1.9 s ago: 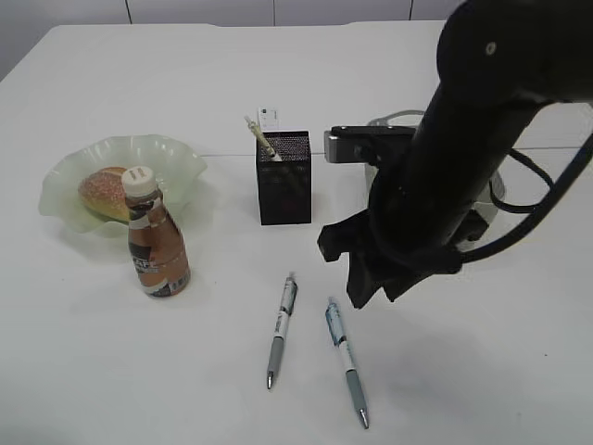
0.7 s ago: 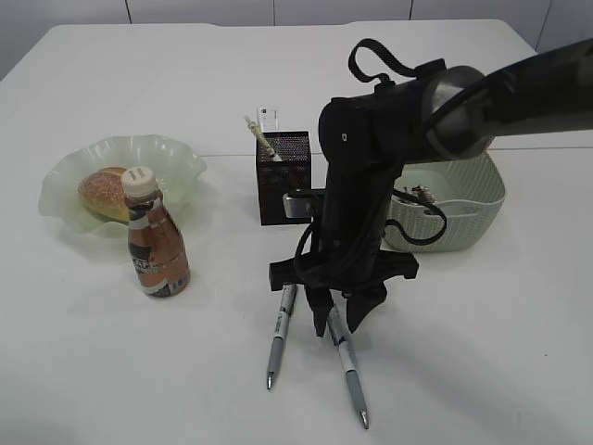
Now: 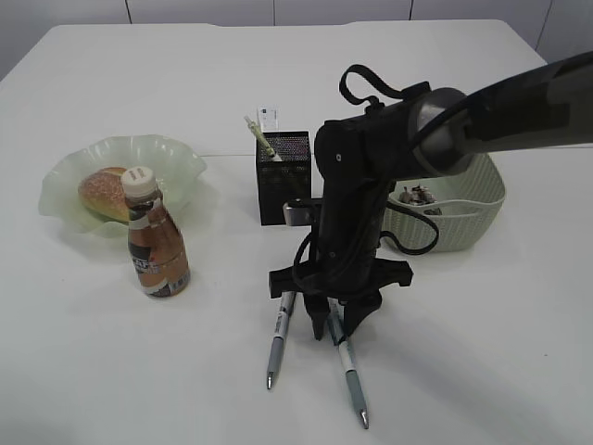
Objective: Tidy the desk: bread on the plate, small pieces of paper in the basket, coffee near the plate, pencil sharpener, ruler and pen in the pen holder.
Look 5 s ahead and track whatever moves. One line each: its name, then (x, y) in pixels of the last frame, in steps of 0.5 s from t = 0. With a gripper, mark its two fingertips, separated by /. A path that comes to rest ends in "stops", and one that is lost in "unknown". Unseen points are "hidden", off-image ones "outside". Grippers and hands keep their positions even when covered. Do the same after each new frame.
blue and white pen: (347, 362) (338, 362) (339, 357) (314, 296) (291, 164) (311, 77) (302, 70) (305, 89) (303, 109) (289, 160) (288, 163)
robot's right gripper: (318, 334)/(344, 331) (325, 330)/(333, 329) (322, 322)/(328, 321) (310, 299)/(315, 298) (289, 134)/(293, 137) (317, 39)/(319, 42) (307, 41)/(310, 42) (306, 62)/(309, 62) (301, 81)/(304, 81) (295, 85)/(307, 82) (315, 83)/(329, 83)

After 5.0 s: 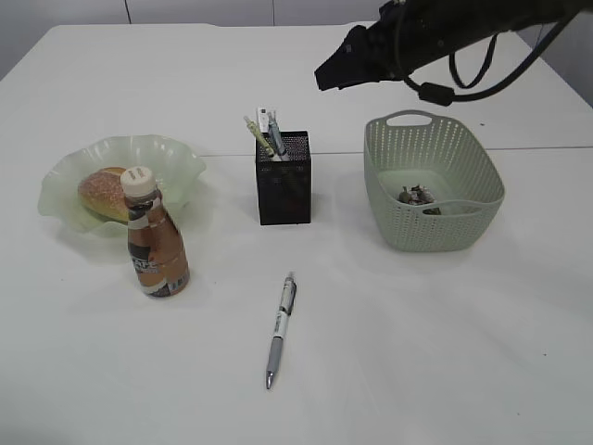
grey and white pen: (281, 330) (281, 330) (281, 330) (281, 330) (281, 330) (281, 330) (281, 330) (281, 330) (282, 329) (250, 318) (284, 179)
robot's right gripper: (319, 83)/(333, 82) (319, 136)/(341, 133) (292, 258)/(322, 254) (263, 291)/(293, 298) (245, 306)/(274, 313) (268, 319)/(297, 322) (270, 331)/(298, 333) (270, 333)/(293, 335) (277, 334)/(285, 335) (247, 329)/(254, 329) (279, 181)/(285, 182)

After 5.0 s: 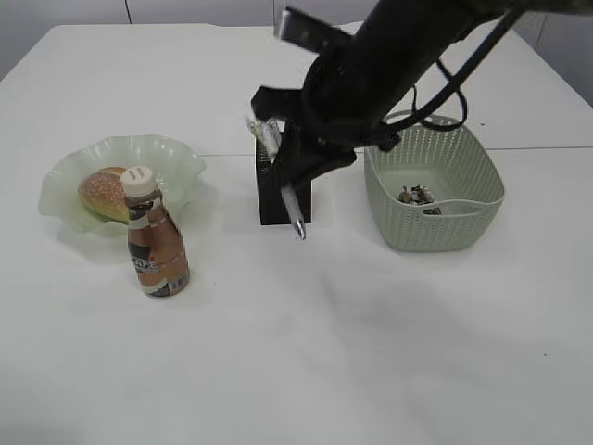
grey and white pen: (284, 179) (290, 133) (295, 86) (297, 79) (297, 104) (298, 142) (299, 159) stops
robot's right gripper: (279, 181)/(285, 182) (300, 66)/(303, 69) (295, 63)/(297, 64) (293, 89)/(296, 88) (294, 106)/(296, 105) (292, 122)/(298, 118) (305, 115)/(318, 114) (360, 120)/(378, 124) (465, 158)/(490, 157) (547, 178)/(576, 175) outside

